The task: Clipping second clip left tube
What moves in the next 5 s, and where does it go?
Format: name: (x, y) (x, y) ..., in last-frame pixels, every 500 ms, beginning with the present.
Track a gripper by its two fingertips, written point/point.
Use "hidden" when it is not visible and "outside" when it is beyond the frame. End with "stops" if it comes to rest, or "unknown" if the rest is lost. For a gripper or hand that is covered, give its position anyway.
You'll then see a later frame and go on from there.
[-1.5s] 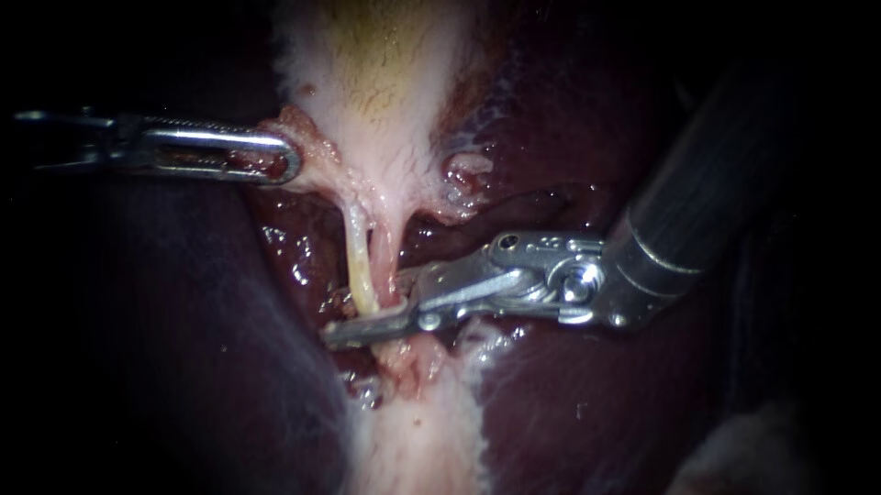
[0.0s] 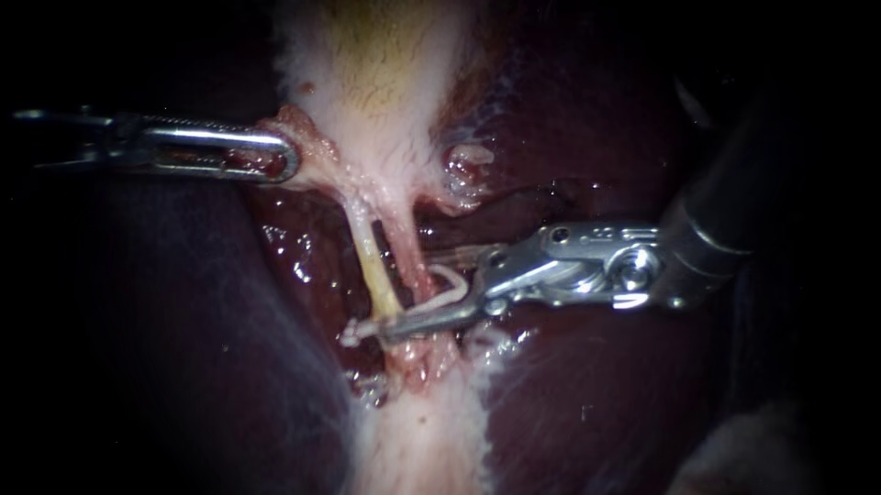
white surgical clip: (429, 296) (489, 283) (485, 298) (429, 302) (430, 294) (412, 297) (382, 315) (367, 346) (358, 386) (348, 397) (341, 385)
yellowish tube: (370, 264) (370, 264) (370, 264) (369, 264) (368, 263) (367, 262) (366, 265) (360, 277) (350, 298) stops
right gripper: (377, 334)/(417, 260) (440, 318)/(453, 254) (429, 338)/(443, 268) (371, 343)/(391, 269) (377, 329)/(400, 260) (364, 330)/(386, 263) (335, 350)/(358, 283) (319, 387)/(333, 315) (309, 433)/(313, 360) (302, 440)/(300, 375) (296, 411)/(294, 374)

